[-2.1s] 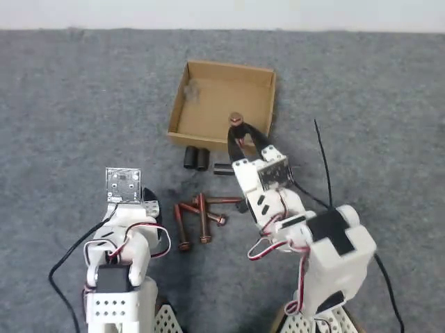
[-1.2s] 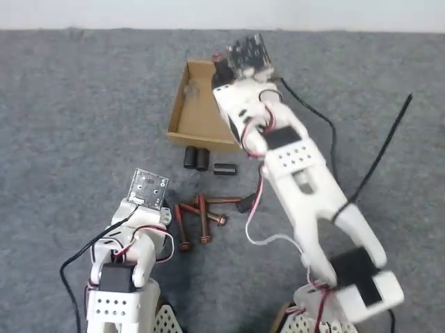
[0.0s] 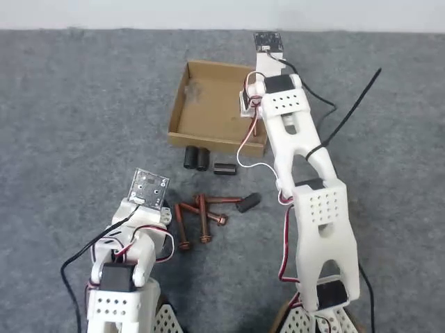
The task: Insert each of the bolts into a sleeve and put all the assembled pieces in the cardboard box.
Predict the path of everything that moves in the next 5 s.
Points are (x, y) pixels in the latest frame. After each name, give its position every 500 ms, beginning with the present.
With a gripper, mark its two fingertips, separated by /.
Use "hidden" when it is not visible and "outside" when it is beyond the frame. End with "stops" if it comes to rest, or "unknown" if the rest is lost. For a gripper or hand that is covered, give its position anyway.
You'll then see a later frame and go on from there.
copper bolt: (255, 117) (259, 123) (261, 126) stops
right gripper: (249, 113)/(262, 112) (251, 114)/(269, 113) (261, 122)/(280, 120) (273, 158)/(290, 156) (284, 207)/(298, 207) (287, 221)/(300, 214) (276, 220)/(284, 209) (263, 215)/(263, 201) (252, 211)/(247, 194) (252, 210)/(246, 195) (255, 208)/(252, 197)

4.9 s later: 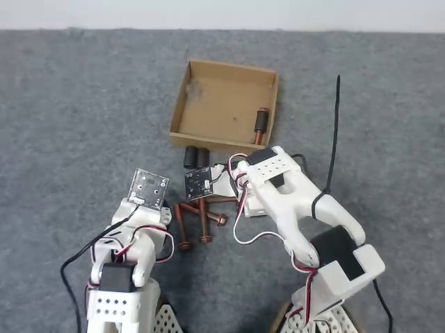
copper bolt: (181, 228) (181, 228) (181, 228) (181, 228) (181, 228) (181, 228) (181, 228) (181, 228) (181, 228) (179, 228) (168, 212)
left gripper: (155, 196)/(162, 198) (155, 196)/(162, 198) (155, 196)/(162, 198) (154, 195)/(161, 197) (151, 191)/(158, 193) (148, 190)/(157, 191) (155, 209)/(169, 210) (166, 220)/(182, 219) (173, 223)/(186, 221) (173, 223)/(183, 221) (164, 210)/(172, 207)
right gripper: (251, 209)/(246, 196) (273, 207)/(277, 199) (293, 206)/(305, 202) (307, 213)/(320, 209) (316, 217)/(328, 214) stops

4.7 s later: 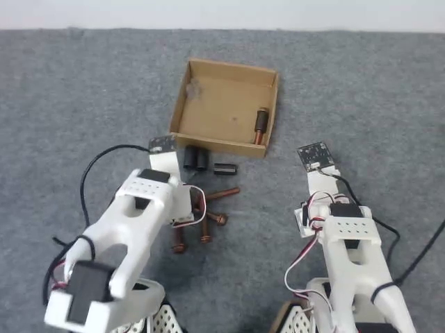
copper bolt: (178, 229) (161, 201) (156, 190) (158, 188) (159, 186) (158, 186) hidden hidden hidden hidden hidden
left gripper: (172, 222)/(181, 221) (158, 202)/(166, 198) (153, 193)/(160, 186) (153, 191)/(162, 179) (139, 198)/(156, 193) (141, 205)/(160, 208) (147, 198)/(166, 203) (156, 194)/(176, 200) (163, 186)/(183, 191) (164, 179)/(179, 187) (165, 176)/(175, 187)

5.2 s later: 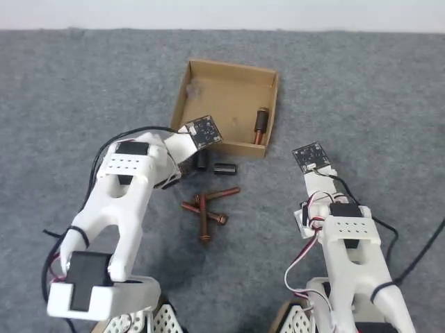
copper bolt: (168, 178) hidden hidden (165, 194) (164, 185) (164, 182) (165, 181) (160, 180) (146, 178) (134, 177) (134, 176)
left gripper: (166, 173)/(173, 183) (168, 176)/(174, 185) (181, 171)/(186, 179) (163, 182)/(172, 184) (160, 176)/(170, 176) (160, 173)/(169, 172) (161, 170)/(170, 170) (157, 169)/(166, 169) (141, 167)/(150, 166) (129, 166)/(138, 164) (129, 165)/(138, 164)
right gripper: (316, 217)/(328, 214) (316, 217)/(328, 214) (316, 217)/(328, 214) (316, 217)/(328, 214) (316, 217)/(328, 214) (316, 217)/(328, 214) (316, 217)/(328, 214) (315, 216)/(328, 212) (313, 212)/(326, 208) (310, 202)/(323, 198) (302, 166)/(315, 162)

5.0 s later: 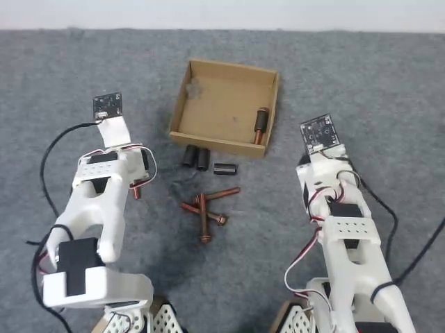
black sleeve: (307, 162) (301, 121) (300, 112) (270, 127) (268, 149) (267, 157) (267, 159) (266, 160) (260, 162) (238, 172) (224, 170)
copper bolt: (134, 176) (136, 178) (136, 178) (136, 176) (136, 177) (136, 177) (134, 161) (140, 121) (171, 93) (186, 112) (184, 126)
left gripper: (129, 165)/(138, 164) (130, 166)/(139, 165) (131, 166)/(140, 165) (131, 165)/(140, 164) (131, 165)/(140, 164) (131, 165)/(140, 164) (129, 149)/(138, 148) (135, 109)/(145, 109) (165, 82)/(175, 82) (185, 101)/(195, 102) (182, 115)/(192, 116)
right gripper: (302, 166)/(315, 162) (294, 125)/(308, 122) (292, 114)/(307, 114) (262, 130)/(276, 128) (260, 152)/(275, 149) (259, 160)/(274, 157) (259, 162)/(274, 159) (259, 162)/(273, 160) (253, 165)/(267, 162) (232, 176)/(245, 171) (218, 174)/(231, 168)

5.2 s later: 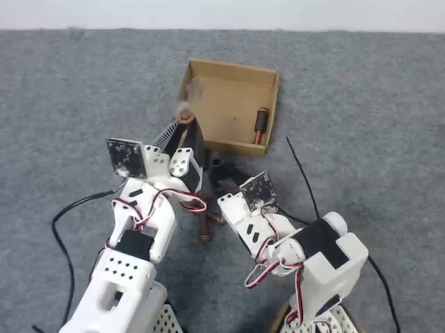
black sleeve: (218, 169) (213, 172) (212, 172) (214, 171) (222, 172) (222, 173) (224, 173) stops
copper bolt: (183, 131) (190, 135) (188, 127) (195, 130) (207, 139) (210, 144) (209, 144) (208, 144) stops
left gripper: (181, 121)/(191, 121) (188, 126)/(198, 127) (186, 117)/(197, 117) (193, 121)/(204, 121) (204, 130)/(216, 132) (207, 135)/(218, 137) (206, 135)/(217, 136) (205, 135)/(217, 136) (205, 136)/(217, 137) stops
right gripper: (212, 173)/(225, 166) (209, 177)/(219, 169) (208, 177)/(218, 169) (209, 176)/(220, 168) (216, 176)/(228, 169) (217, 177)/(229, 169) (219, 177)/(231, 170) stops

